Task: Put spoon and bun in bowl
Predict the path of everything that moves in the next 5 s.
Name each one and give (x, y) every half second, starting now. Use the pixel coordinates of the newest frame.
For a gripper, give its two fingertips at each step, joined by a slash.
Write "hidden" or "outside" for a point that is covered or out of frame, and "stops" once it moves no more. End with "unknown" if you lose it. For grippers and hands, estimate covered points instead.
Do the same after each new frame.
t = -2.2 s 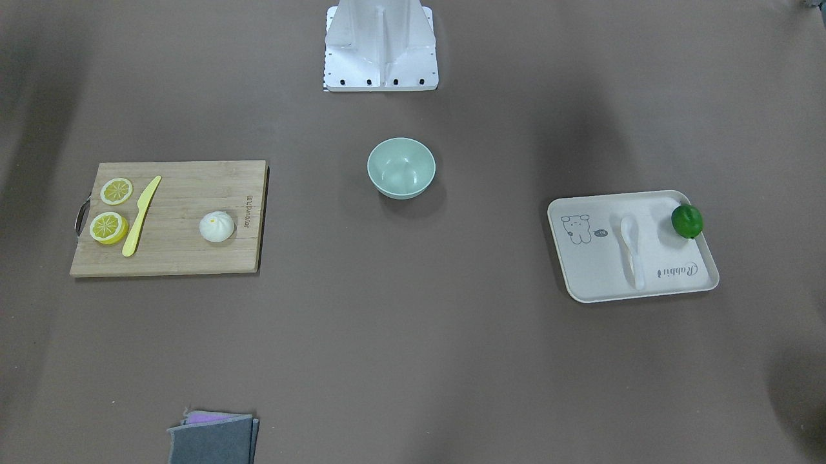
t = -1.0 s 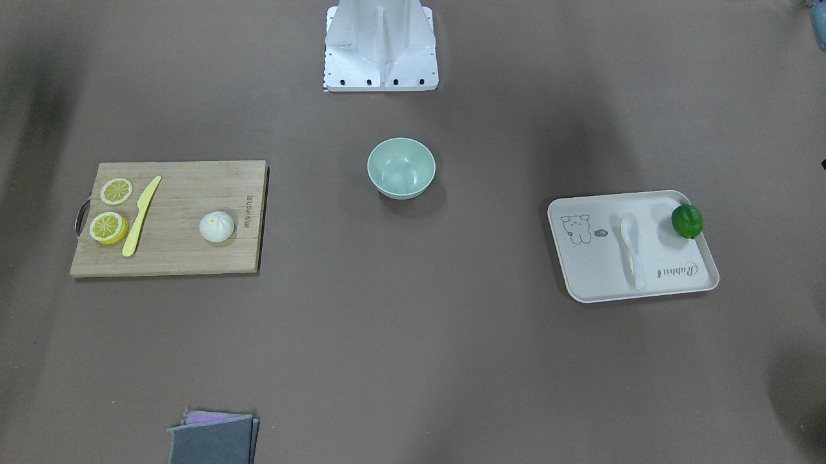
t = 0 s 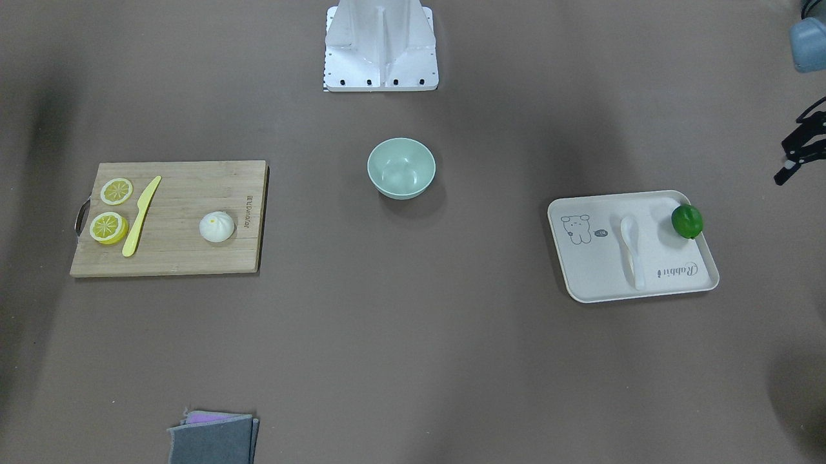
white spoon: (632, 247) (632, 247) (632, 247) (632, 247) (632, 247) (632, 247) (632, 247) (581, 237) (529, 224) (469, 190) (420, 163)
robot's left gripper: outside/(781, 184) (755, 228)/(706, 212) (696, 253)/(650, 243) (668, 272)/(634, 266) (655, 270)/(627, 264) (650, 268)/(629, 264) (641, 268)/(633, 267) (617, 263)/(610, 262) (532, 243)/(525, 242) (465, 204)/(459, 202) (420, 177)/(413, 175)
robot's right gripper: outside (28, 205)/outside (103, 222)/(51, 224) (114, 221)/(62, 224) stops

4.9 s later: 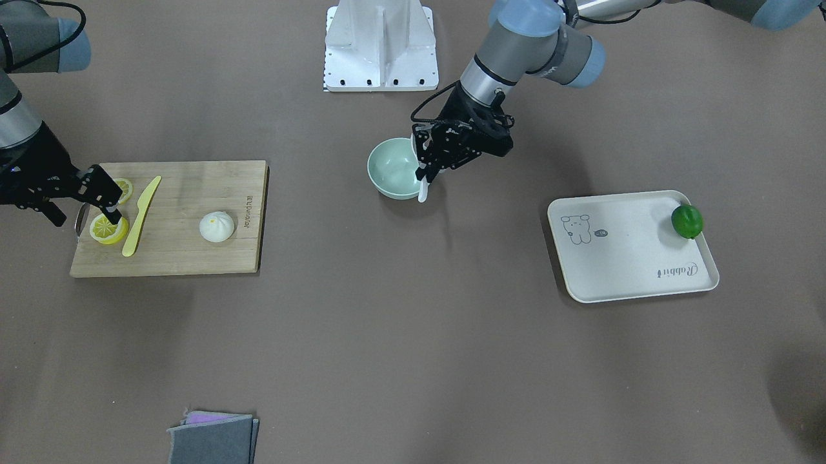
white spoon: (421, 162) (418, 165) (416, 167) (413, 169) (409, 177) stops
robot's left gripper: (426, 181)/(419, 179) (406, 167)/(399, 165) (407, 170)/(400, 169) (414, 182)/(407, 181) (416, 185)/(408, 183) (433, 187)/(399, 177) (494, 209)/(449, 197) (594, 233)/(544, 219) (685, 238)/(631, 221) (720, 225)/(668, 209) (749, 211)/(698, 198)

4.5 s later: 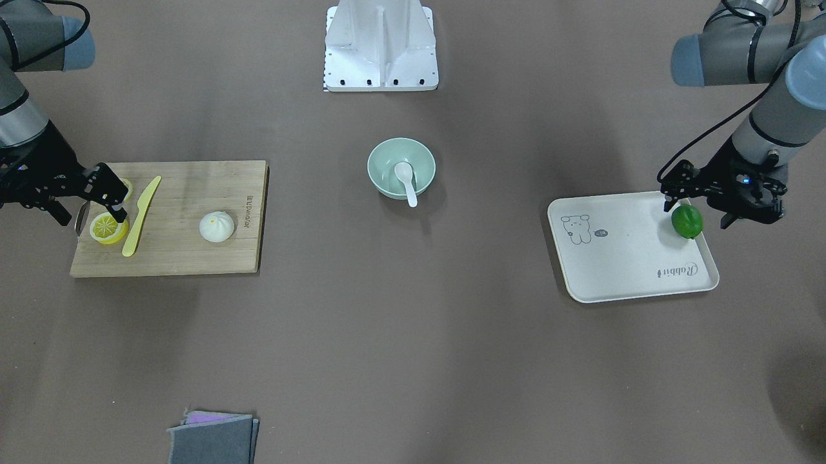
white bun: (217, 227) (217, 227) (217, 227) (217, 227) (217, 227) (217, 227) (217, 227) (221, 226) (247, 222) (309, 193) (371, 165)
robot's left gripper: (720, 225)/(668, 209) (749, 211)/(698, 198) (767, 198)/(718, 185) stops
robot's right gripper: (122, 220)/(70, 223) (130, 220)/(80, 222) (152, 221)/(102, 223) (188, 226)/(139, 224) (243, 217)/(195, 214) (242, 219)/(197, 216) (238, 220)/(198, 218) (226, 222)/(213, 221) (254, 216)/(248, 216) (338, 174)/(333, 173) (389, 149)/(384, 148)

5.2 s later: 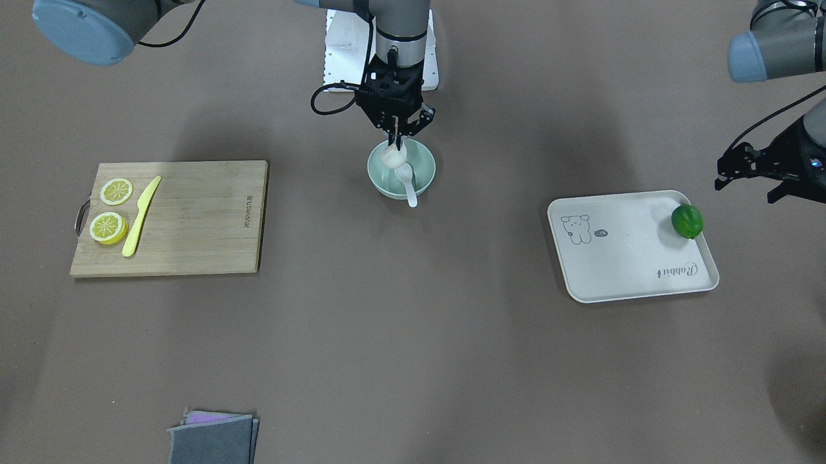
robot's left gripper: (767, 199)/(718, 187) (766, 199)/(717, 187) (767, 197)/(719, 186) (808, 173)/(765, 166) outside outside stops
robot's right gripper: (397, 148)/(392, 147) (407, 147)/(390, 144) (400, 137)/(351, 131) (280, 165)/(224, 166) (113, 181)/(45, 189) outside outside outside stops

